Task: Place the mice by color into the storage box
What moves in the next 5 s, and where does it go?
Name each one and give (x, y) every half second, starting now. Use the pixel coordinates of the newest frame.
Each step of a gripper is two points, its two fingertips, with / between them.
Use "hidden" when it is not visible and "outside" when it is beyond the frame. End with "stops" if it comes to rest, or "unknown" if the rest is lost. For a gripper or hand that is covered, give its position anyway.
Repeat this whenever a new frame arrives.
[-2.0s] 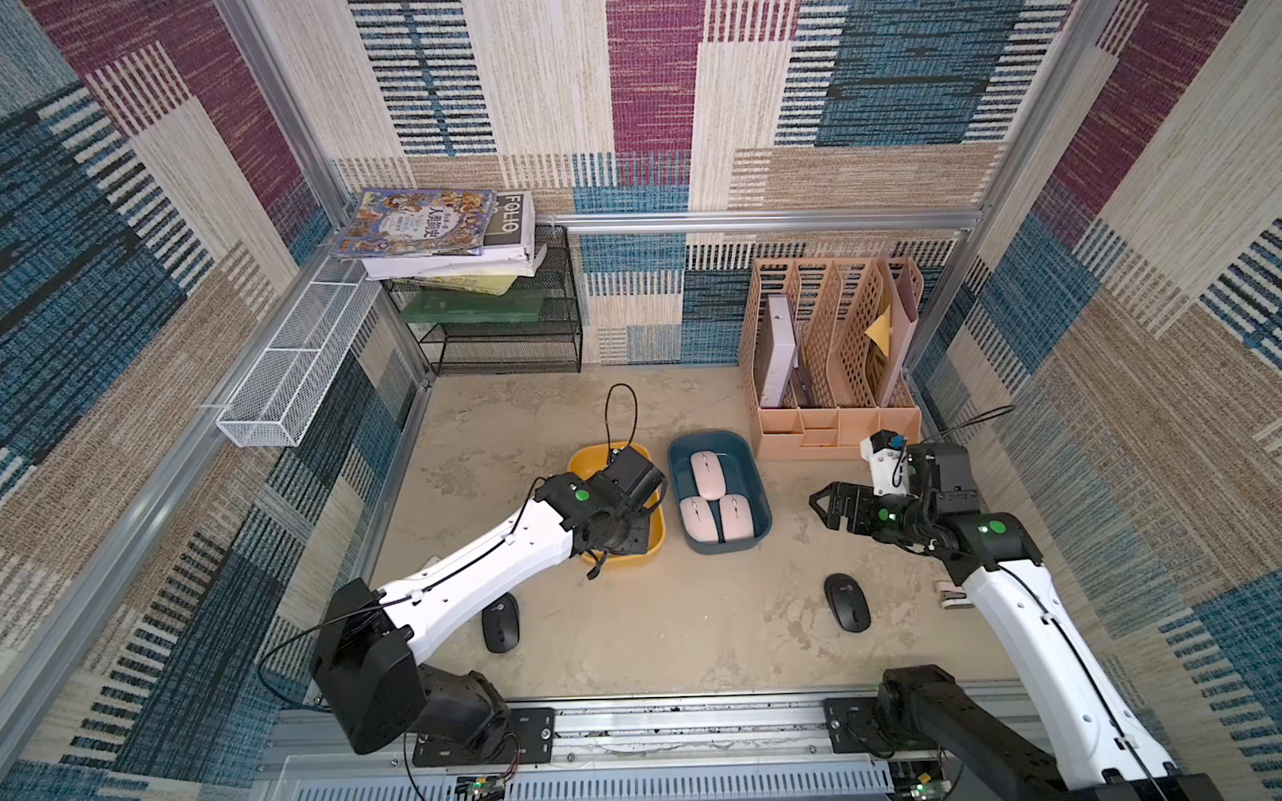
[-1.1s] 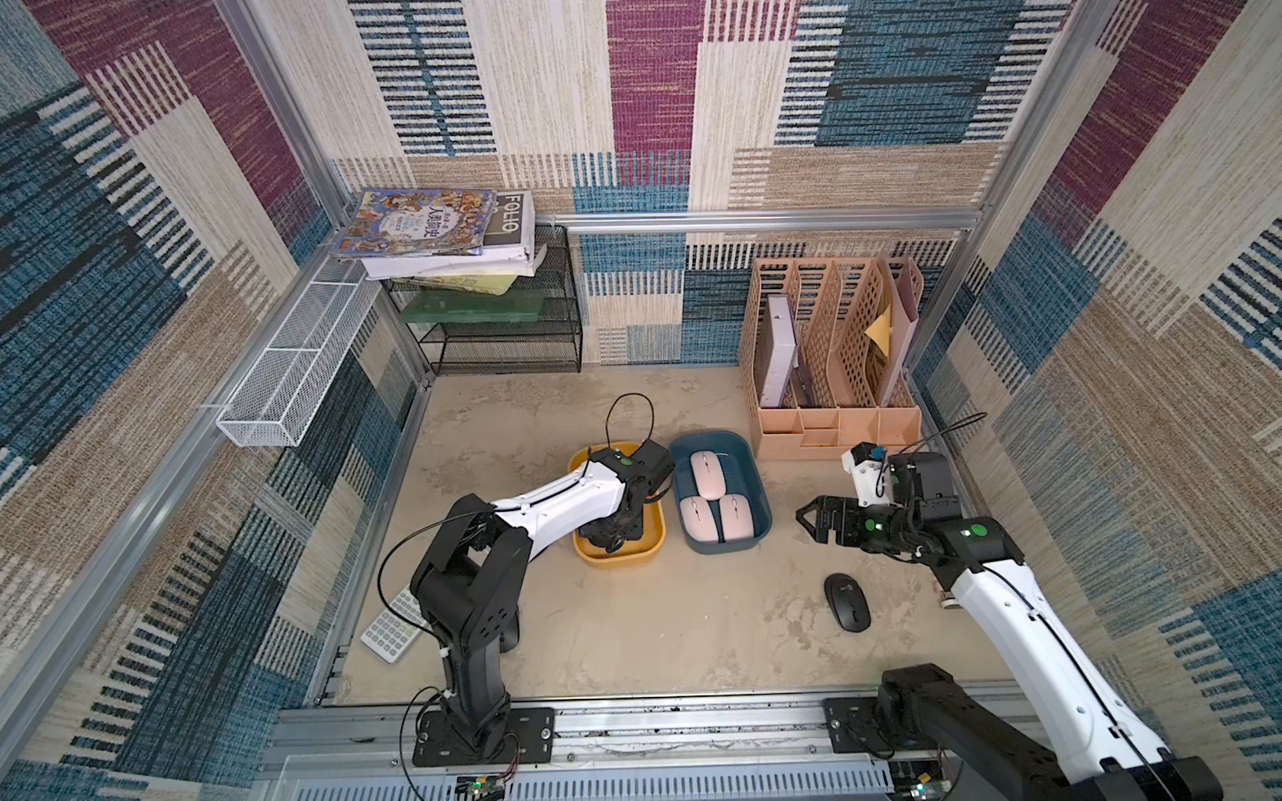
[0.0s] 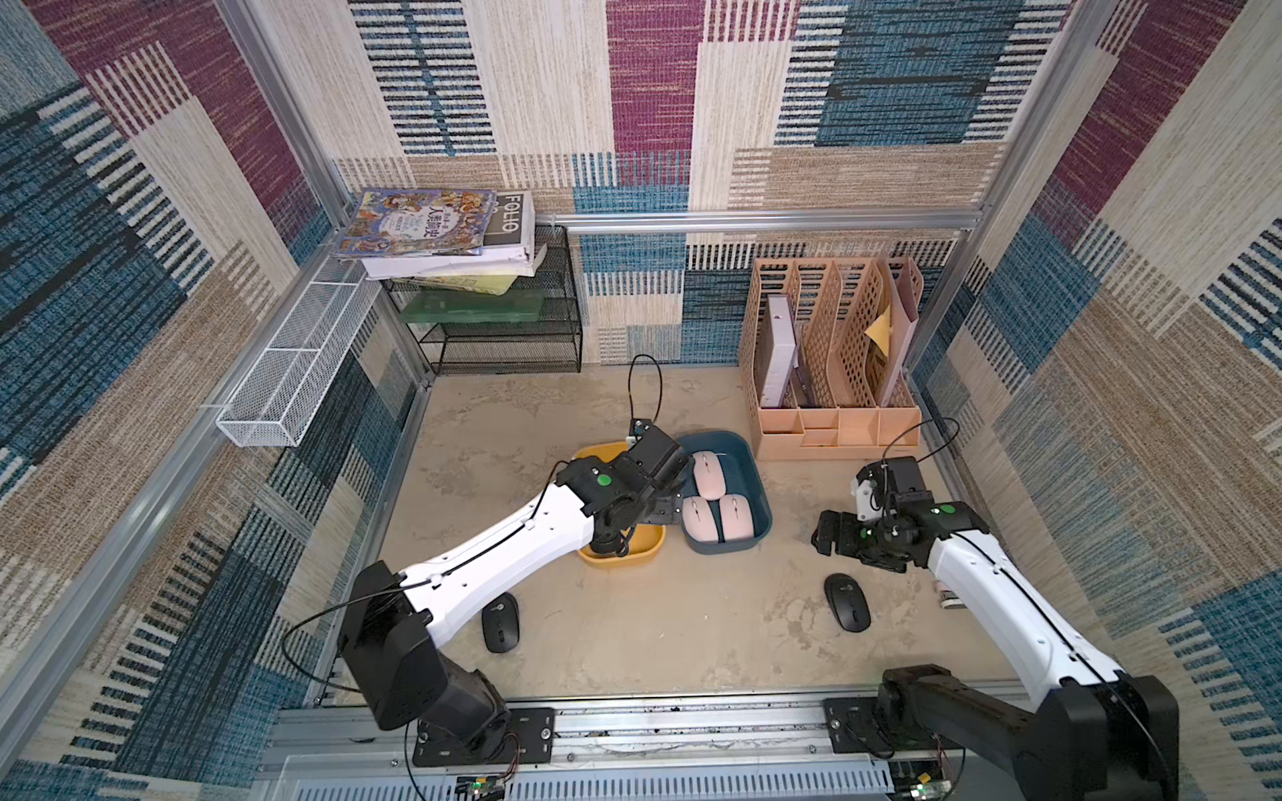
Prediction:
black mouse: (847, 603) (847, 603) (841, 605) (813, 606) (730, 615) (700, 633) stops
robot's left gripper: (623, 496)/(672, 498) (611, 528)/(660, 538) (600, 532)/(647, 544) (579, 532)/(626, 541) (537, 543)/(588, 547) (511, 548)/(564, 549) (514, 545)/(569, 550) (601, 549)/(646, 580) (683, 594)/(699, 653) (695, 606)/(697, 664) (699, 613)/(699, 661)
robot's right gripper: (814, 540)/(863, 552) (810, 574)/(863, 582) (807, 597)/(863, 600) (799, 586)/(833, 585) (709, 604)/(731, 578) (693, 655)/(701, 620) (670, 642)/(691, 587) (740, 532)/(784, 509) (789, 520)/(834, 515) (785, 526)/(828, 519) (782, 527)/(824, 520)

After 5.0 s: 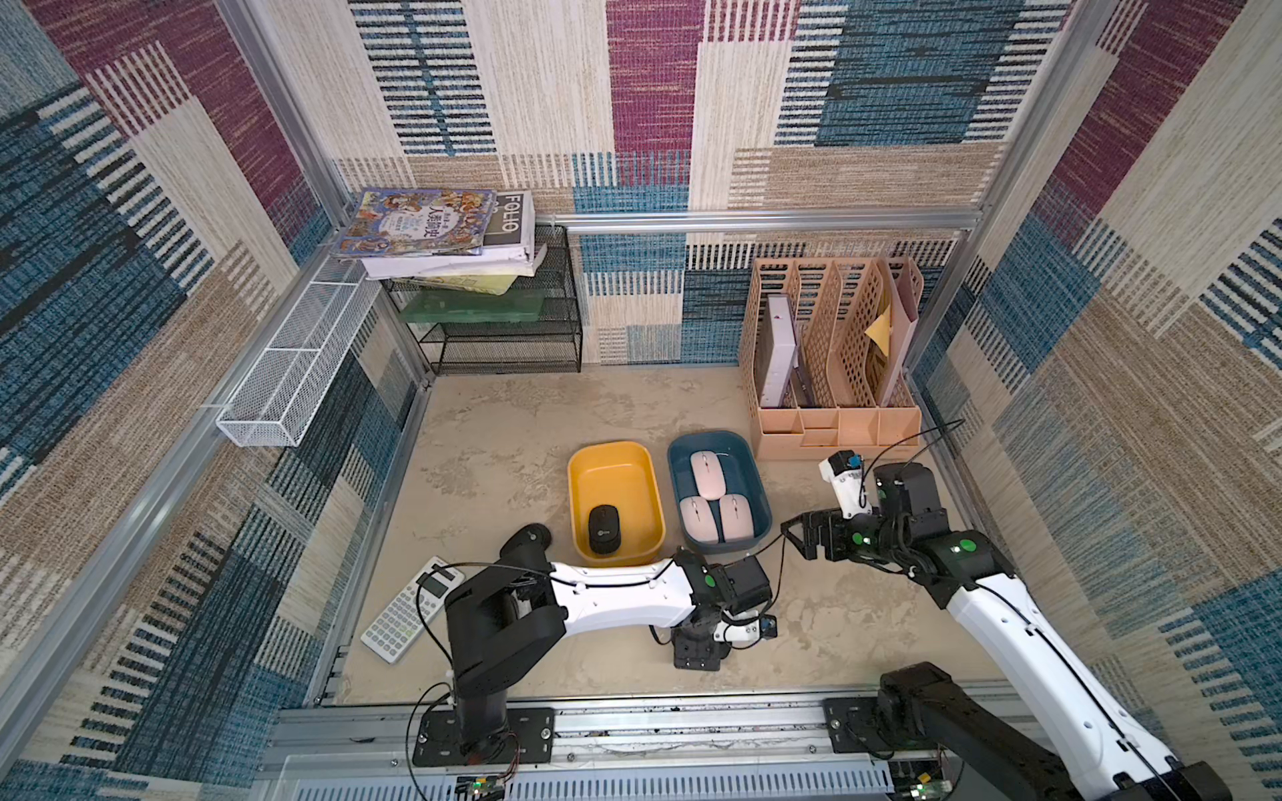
black mouse: (697, 637) (703, 615) (643, 545) (640, 535) stops
robot's left gripper: (699, 613)/(699, 661) (698, 606)/(707, 639) (639, 547)/(671, 556) (615, 516)/(646, 511) (620, 529)/(651, 523) (620, 535)/(654, 528) (616, 513)/(655, 504) (513, 536)/(558, 517) (487, 602)/(533, 571) (473, 619)/(524, 589) (487, 623)/(530, 598)
robot's right gripper: (782, 527)/(824, 520) (782, 528)/(823, 520) (784, 527)/(827, 521) (784, 527)/(827, 521) (783, 527)/(825, 521) (782, 528)/(824, 521) (781, 529)/(823, 522) (754, 544)/(791, 530) (738, 546)/(774, 529) stops

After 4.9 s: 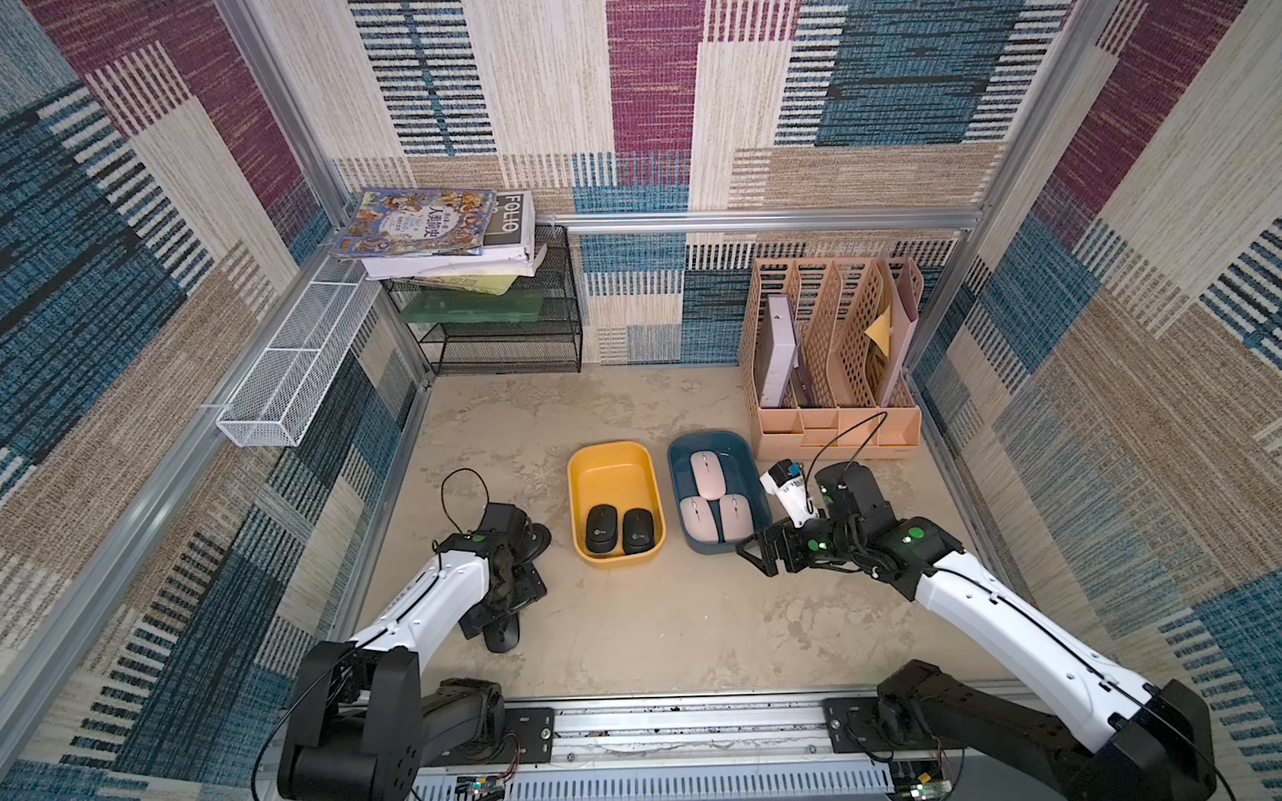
black mouse: (501, 623) (525, 627) (555, 635) (599, 635) (646, 635) (660, 636) (661, 637) (661, 637) (661, 637) (661, 637) (660, 613)
robot's left gripper: (482, 624)/(530, 596) (509, 618)/(538, 601) (543, 622)/(575, 613) (591, 614)/(623, 621) (643, 613)/(670, 633) (676, 615)/(690, 649) (671, 595)/(698, 647) (543, 548)/(599, 549) (517, 573)/(569, 553) stops
robot's right gripper: (737, 548)/(773, 531) (737, 549)/(773, 531) (736, 549)/(772, 532) (745, 535)/(785, 522) (771, 520)/(813, 516) (791, 516)/(833, 518) (789, 511)/(829, 513) (701, 552)/(734, 528) (659, 638)/(672, 583) (662, 658)/(670, 602) (663, 647)/(669, 617)

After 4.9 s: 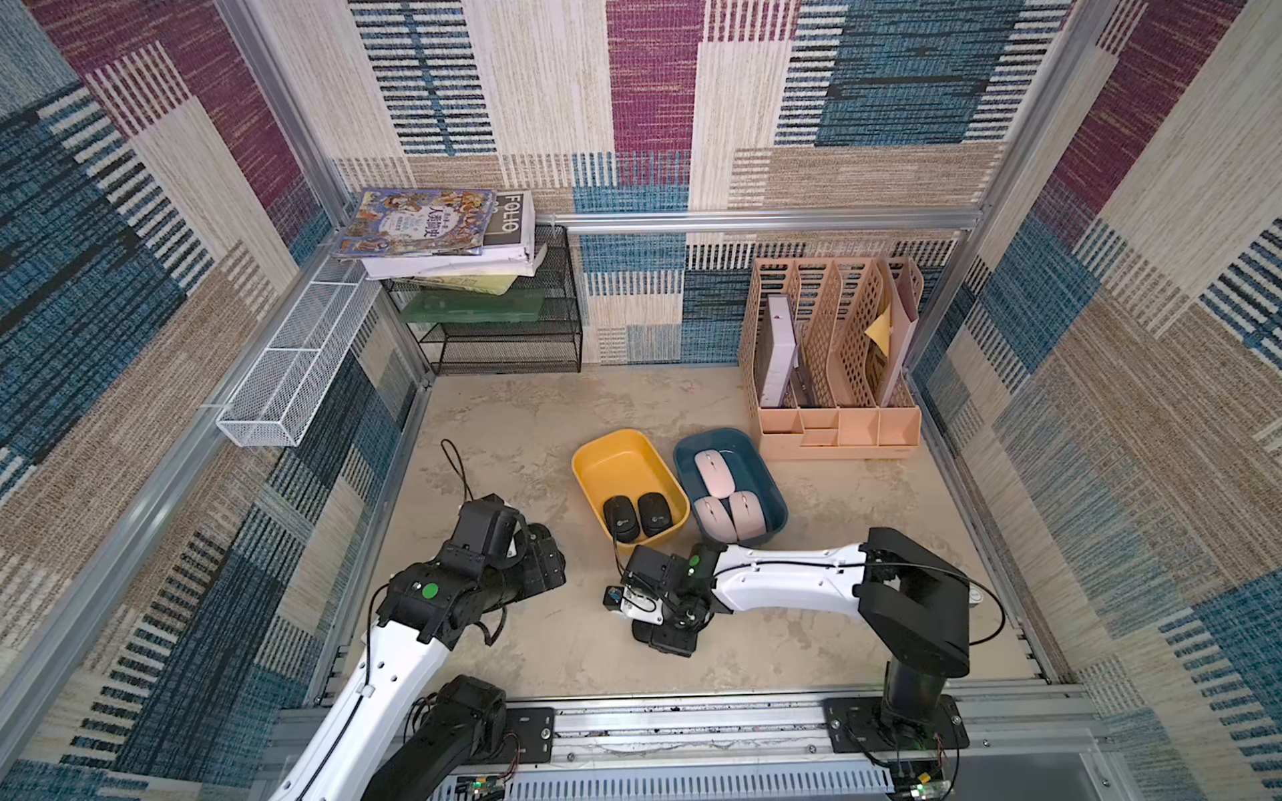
black mouse: (663, 631) (649, 541) (626, 471) (612, 467) (601, 477) stops
robot's right gripper: (663, 649)/(670, 616) (642, 591)/(658, 561) (617, 482)/(640, 469) (601, 478)/(624, 468) (590, 488)/(613, 478) (593, 491)/(617, 481) (578, 481)/(616, 468) (592, 472)/(629, 461) (623, 483)/(627, 482) (615, 486)/(617, 485) (605, 483)/(625, 478)

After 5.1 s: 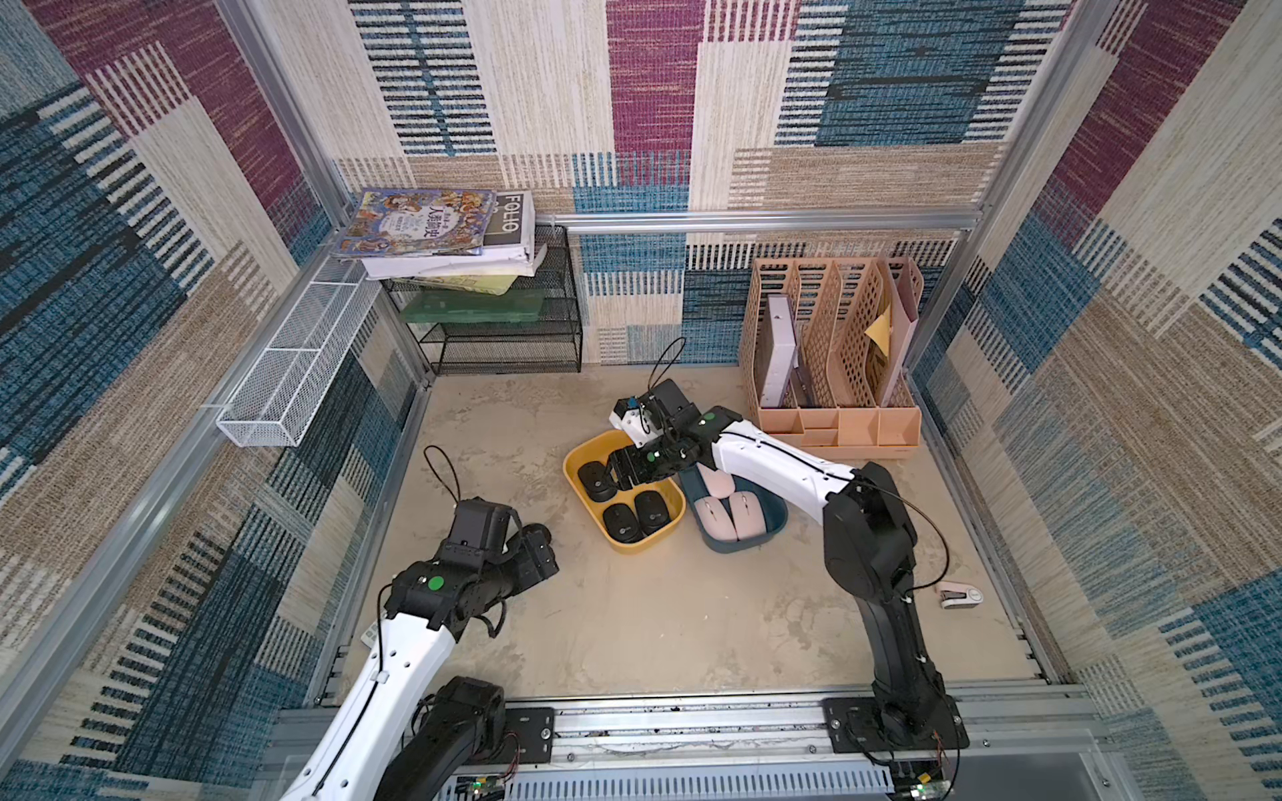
black mouse: (525, 545) (525, 545) (525, 545) (525, 545) (526, 545) (537, 541) (588, 541) (663, 610) (687, 641) stops
robot's left gripper: (503, 581)/(552, 554) (489, 542)/(544, 529) (491, 540)/(542, 550) (495, 543)/(541, 559) (508, 549)/(543, 560) (521, 544)/(550, 553) (543, 518)/(574, 533) (666, 606)/(683, 642) (672, 625)/(682, 663) (668, 600)/(687, 657) (571, 538)/(623, 549)
robot's right gripper: (602, 482)/(630, 473) (644, 514)/(677, 492) (685, 526)/(718, 507) (688, 522)/(721, 504) (686, 520)/(719, 502) (691, 521)/(724, 503) (731, 513)/(765, 500) (774, 517)/(811, 508) (775, 527)/(812, 519) (773, 522)/(809, 514) (736, 548)/(768, 534)

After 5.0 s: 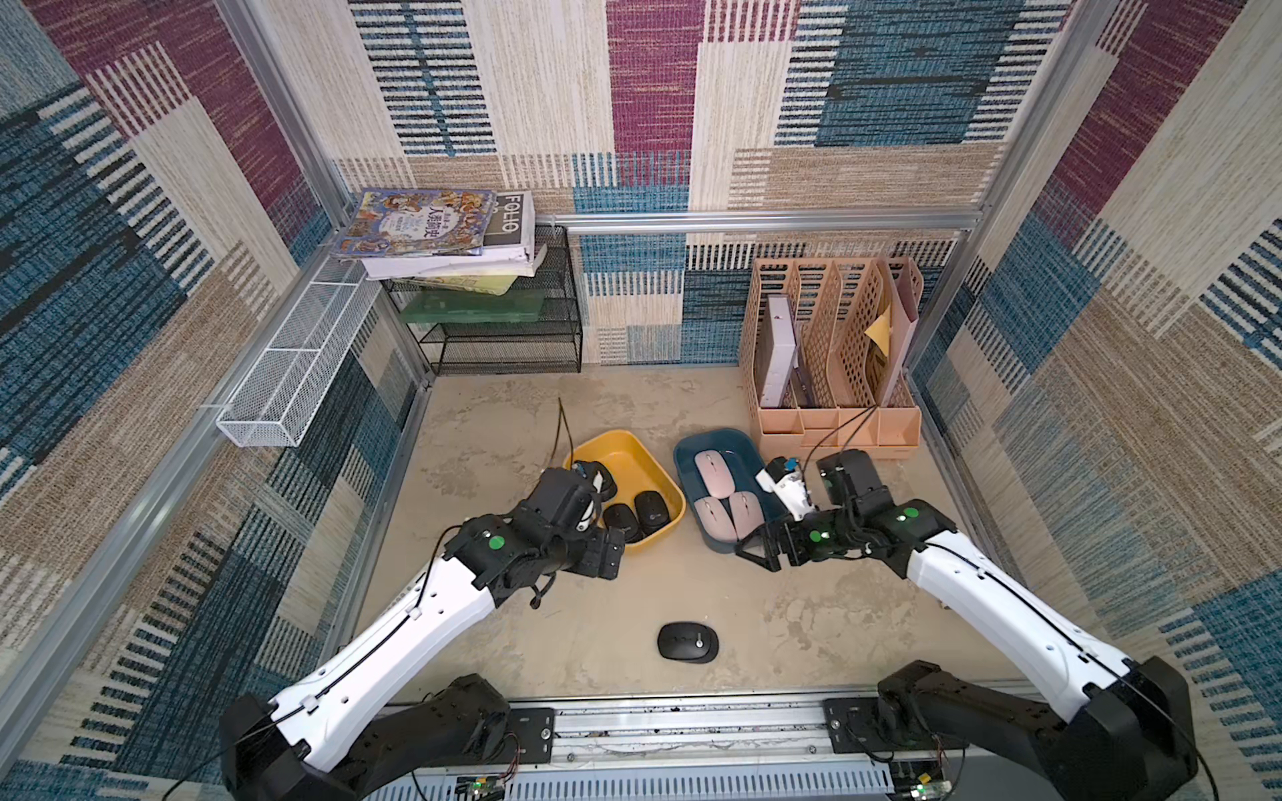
black mouse: (597, 481) (597, 481) (597, 481) (613, 475) (624, 471) (633, 469) stops
black mouse: (687, 643) (687, 643) (687, 643) (687, 643) (687, 637) (685, 621) (670, 529) (660, 474) stops
yellow storage box: (623, 491) (623, 491) (623, 491) (637, 489) (645, 489) (651, 489) stops
robot's left gripper: (571, 538)/(623, 549) (521, 549)/(555, 530) (540, 503)/(566, 491) (561, 487)/(587, 478) (582, 471)/(608, 467) (550, 472)/(587, 465) (522, 471)/(564, 460) (514, 501)/(556, 489) (517, 525)/(558, 512) stops
robot's right gripper: (736, 548)/(768, 534) (672, 620)/(697, 576) (678, 661)/(691, 604) (685, 667)/(695, 609) (685, 659)/(695, 614) (678, 646)/(688, 614) (658, 555)/(680, 534) (641, 476)/(670, 471) (653, 464)/(682, 459) stops

